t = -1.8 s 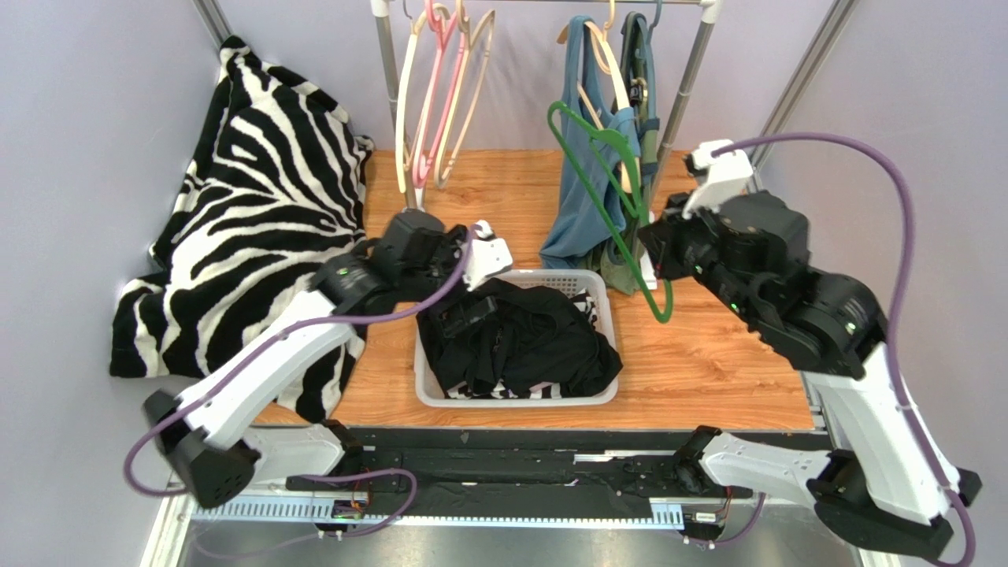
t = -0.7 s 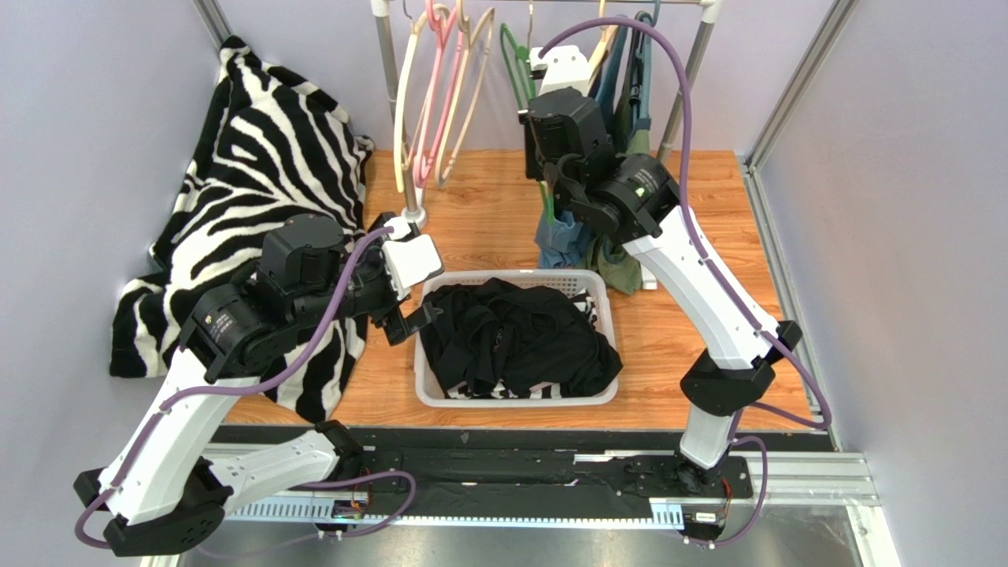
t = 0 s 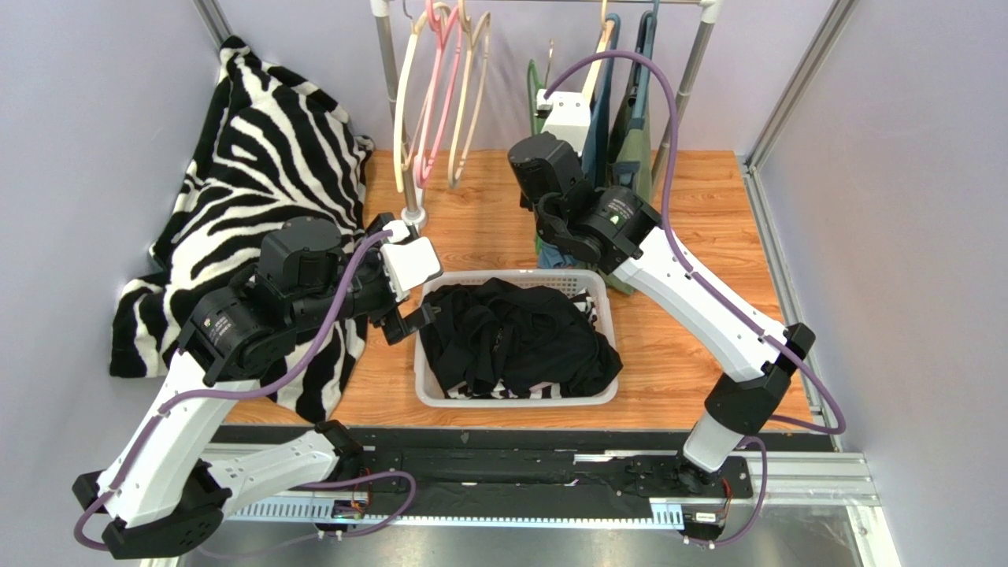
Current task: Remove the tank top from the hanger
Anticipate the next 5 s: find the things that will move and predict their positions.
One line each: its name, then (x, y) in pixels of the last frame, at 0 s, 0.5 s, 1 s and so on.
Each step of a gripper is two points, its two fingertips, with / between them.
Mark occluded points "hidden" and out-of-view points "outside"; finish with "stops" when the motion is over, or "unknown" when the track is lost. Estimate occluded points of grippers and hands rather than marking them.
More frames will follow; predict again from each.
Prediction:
green hanger: (539, 142) (504, 103) (512, 87) (509, 87) (493, 91) stops
robot's left gripper: (416, 251)/(440, 308) (417, 252)/(441, 308) (417, 251)/(440, 308) (417, 251)/(440, 308) (422, 253)/(444, 309) (423, 256)/(444, 312) (424, 261)/(444, 317) (426, 264)/(445, 320) stops
robot's right gripper: (540, 173)/(540, 173) (514, 129)/(514, 129) (517, 106)/(517, 106) (518, 112)/(518, 112) (498, 116)/(498, 116) (500, 133)/(527, 132) (545, 102)/(576, 105) (564, 110)/(605, 114) (567, 102)/(608, 106) (583, 95)/(624, 101) (572, 131)/(616, 135)

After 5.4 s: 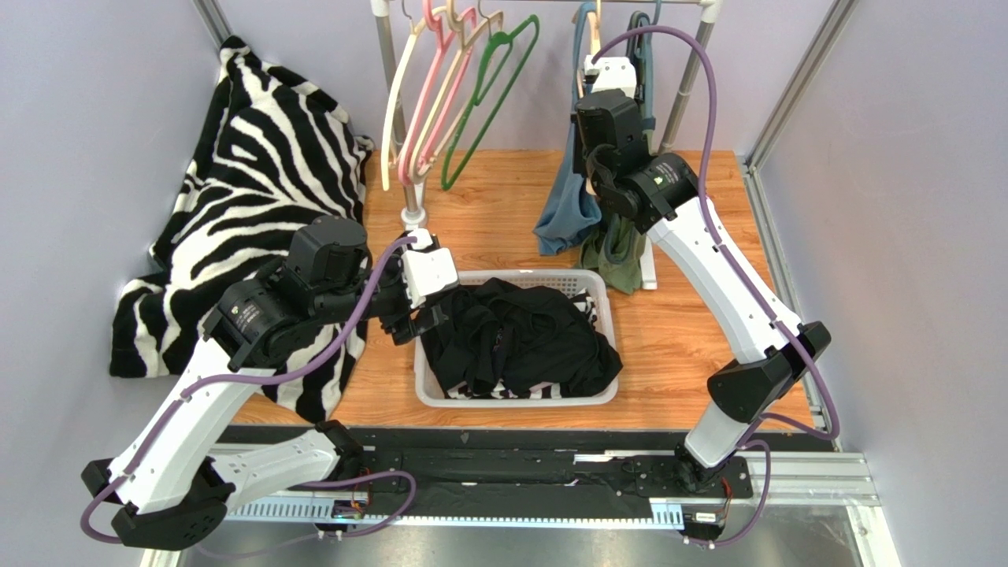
wide cream hanger: (594, 95) (589, 85) (596, 90) (626, 88) (632, 65) (578, 141) (529, 249) (517, 302) (508, 311) (473, 320) (475, 304)
blue tank top: (576, 158) (573, 151) (583, 159) (597, 167) (580, 167) (549, 225) (531, 300) (528, 333) (525, 338) (515, 340) (510, 335)
robot's left gripper: (434, 273)/(448, 317) (433, 276)/(452, 327) (427, 280)/(445, 334) (418, 276)/(437, 332) (413, 277)/(434, 332) (406, 276)/(428, 332) (366, 267)/(391, 335) (402, 241)/(417, 313) (440, 283)/(440, 303) (444, 289)/(443, 318) (443, 282)/(441, 332)
robot's right gripper: (584, 146)/(595, 146) (589, 138)/(600, 138) (607, 156)/(619, 155) (648, 213)/(659, 209) (666, 179)/(676, 172) (638, 235)/(646, 226) (617, 337)/(621, 326) (615, 352)/(618, 339) (605, 351)/(607, 338) (576, 351)/(577, 338) (572, 338)/(574, 325)

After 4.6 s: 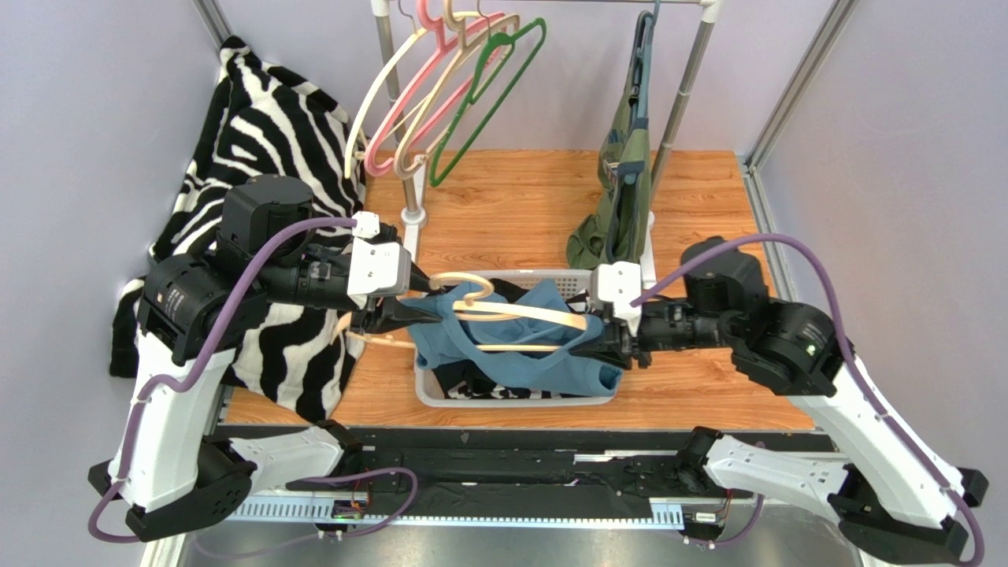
wide cream hanger: (466, 321) (477, 301) (476, 299) (477, 305) (458, 313) (443, 311) (450, 294) (457, 295) (459, 310) (455, 316) (512, 283)
blue tank top: (513, 340) (509, 334) (506, 334) (510, 337) (506, 338) (501, 339) (492, 337) (495, 338) (494, 345) (491, 343) (493, 325)
robot's left gripper: (445, 292)/(443, 320) (439, 272)/(438, 339) (391, 228)/(409, 303) (423, 276)/(425, 297) (427, 287)/(428, 306) (426, 294)/(427, 307) (418, 273)/(421, 284) (429, 275)/(430, 286) (429, 293)/(430, 305) (427, 296)/(428, 307) (425, 190)/(448, 251)
robot's right gripper: (570, 352)/(571, 339) (573, 337)/(576, 324) (575, 335)/(577, 322) (577, 338)/(579, 324) (561, 341)/(563, 327) (558, 332)/(561, 316) (609, 323)/(646, 267) (585, 319)/(620, 262) (544, 331)/(564, 268) (539, 326)/(541, 317) (591, 311)/(595, 302)

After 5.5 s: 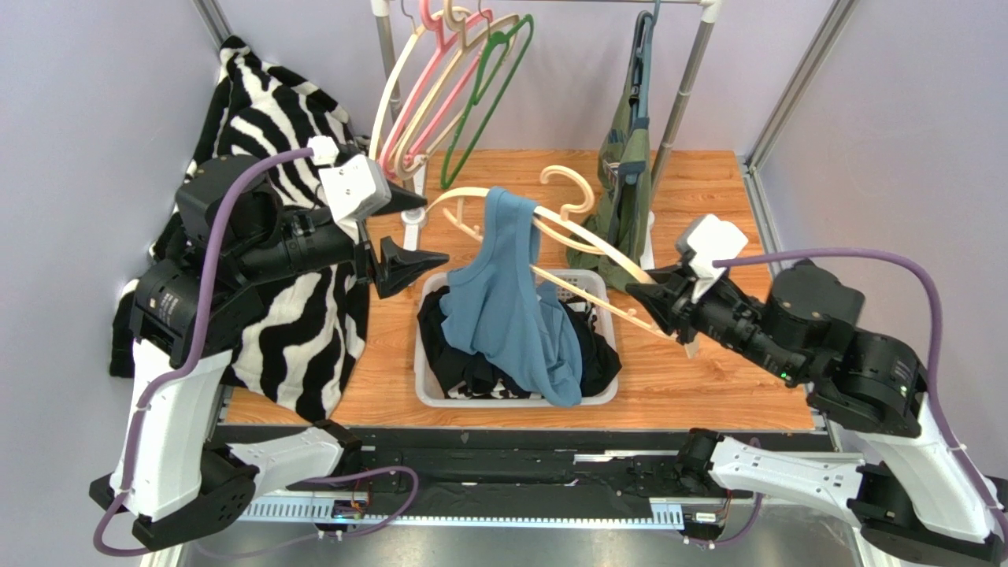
wide cream hanger: (559, 252) (565, 246) (565, 247) (585, 256) (681, 260) (681, 230) (638, 189) (603, 109) (577, 100) (554, 90) (553, 83)
blue tank top: (510, 302) (513, 298) (513, 298) (510, 293) (504, 275) (507, 329) (517, 334) (515, 337) (505, 337) stops
robot's left gripper: (428, 201)/(450, 255) (469, 216)/(490, 261) (502, 233)/(503, 235) (480, 202)/(480, 202) (476, 171)/(476, 171) (493, 294)/(493, 294) (457, 323)/(468, 368) (455, 324)/(466, 372) (421, 257)/(444, 317) (374, 256)/(403, 320) (361, 254)/(392, 319)
robot's right gripper: (626, 286)/(632, 279) (627, 282)/(633, 275) (623, 286)/(629, 279) (645, 295)/(651, 289) (752, 321)/(758, 316) (728, 276)/(736, 273) (674, 230)/(684, 227) (629, 160)/(640, 158) (590, 130)/(599, 128) (575, 98)/(584, 97) (576, 90)/(585, 90)

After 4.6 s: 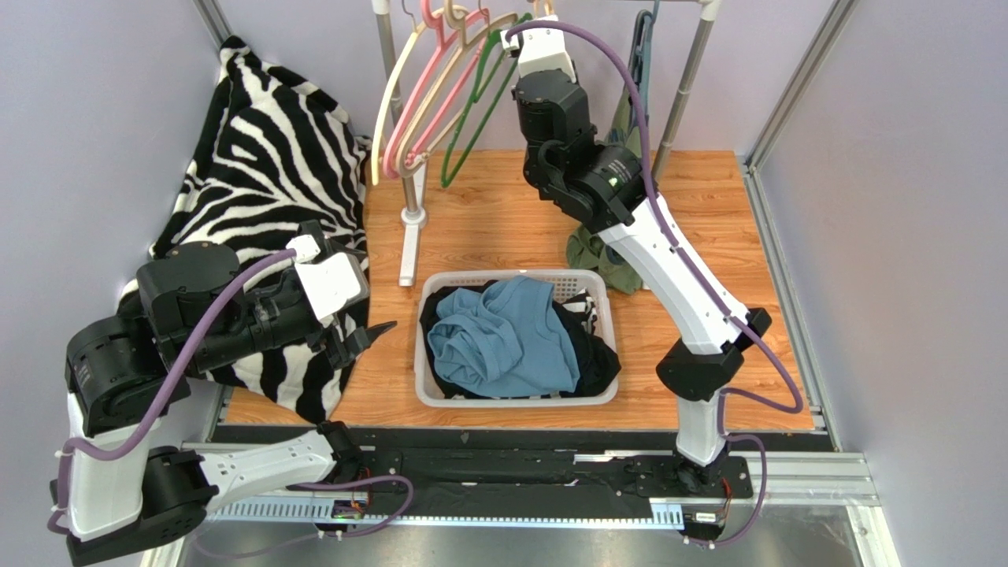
wide cream hanger: (548, 87) (554, 82) (542, 85) (533, 91) (540, 94) (522, 95) stops
blue hanger: (639, 98) (639, 98) (639, 98) (639, 98) (639, 98) (639, 98) (639, 98) (639, 98) (640, 94) (644, 86) (647, 76)
robot's left gripper: (370, 256)/(400, 320) (360, 253)/(392, 318) (360, 252)/(392, 316) (366, 249)/(398, 312) (376, 241)/(408, 302) stops
robot's right gripper: (568, 97)/(577, 96) (572, 91)/(581, 90) (559, 107)/(567, 106) (535, 111)/(560, 108) (529, 116)/(589, 108) (638, 102)/(704, 112) (617, 111)/(677, 123) (610, 135)/(663, 144) (633, 140)/(639, 141) (649, 131)/(656, 132) (655, 125)/(662, 125)

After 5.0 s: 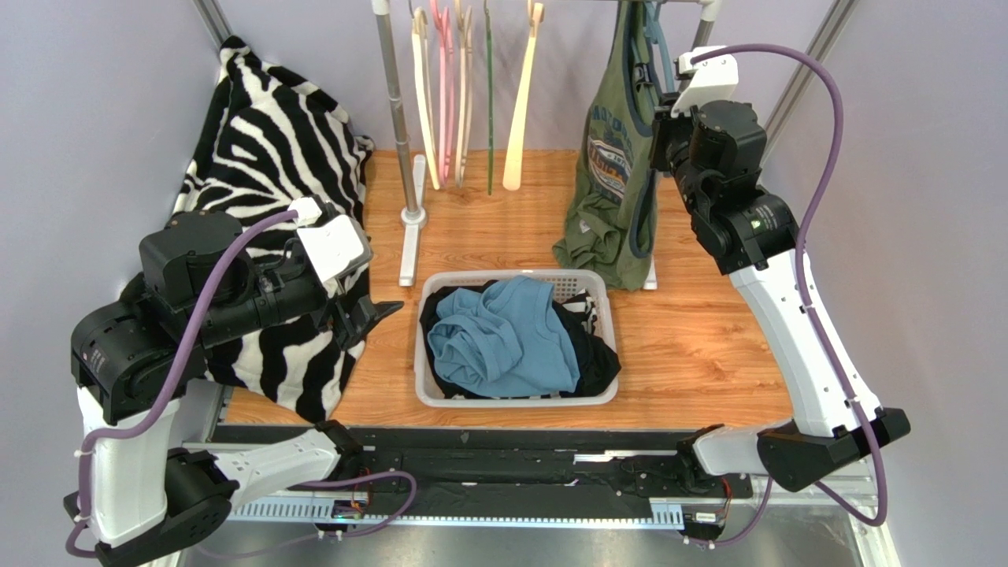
olive green printed tank top: (616, 167) (623, 167) (667, 153) (677, 152) (586, 165) (568, 135) (519, 192) (507, 267) (498, 320) (501, 334) (502, 331)
blue hanger: (647, 76) (663, 85) (756, 74) (826, 50) (728, 17) (657, 23) (563, 110) (527, 201) (500, 263) (495, 283) (502, 279)
robot's left gripper: (375, 239)/(407, 300) (375, 240)/(406, 301) (370, 242)/(402, 303) (368, 248)/(400, 310) (371, 253)/(401, 314) (372, 253)/(402, 314) (369, 254)/(399, 316) (311, 260)/(353, 331) (344, 210)/(383, 281) (426, 225)/(434, 287) (381, 257)/(392, 312)
robot's right gripper: (656, 123)/(663, 123) (661, 168)/(668, 167) (773, 174)/(782, 170) (820, 167)/(826, 159) (746, 99)/(752, 92) (695, 98)/(699, 91) (647, 188)/(650, 181) (619, 286)/(620, 279) (591, 317)/(592, 311) (587, 318)/(588, 311) (598, 319)/(599, 312)

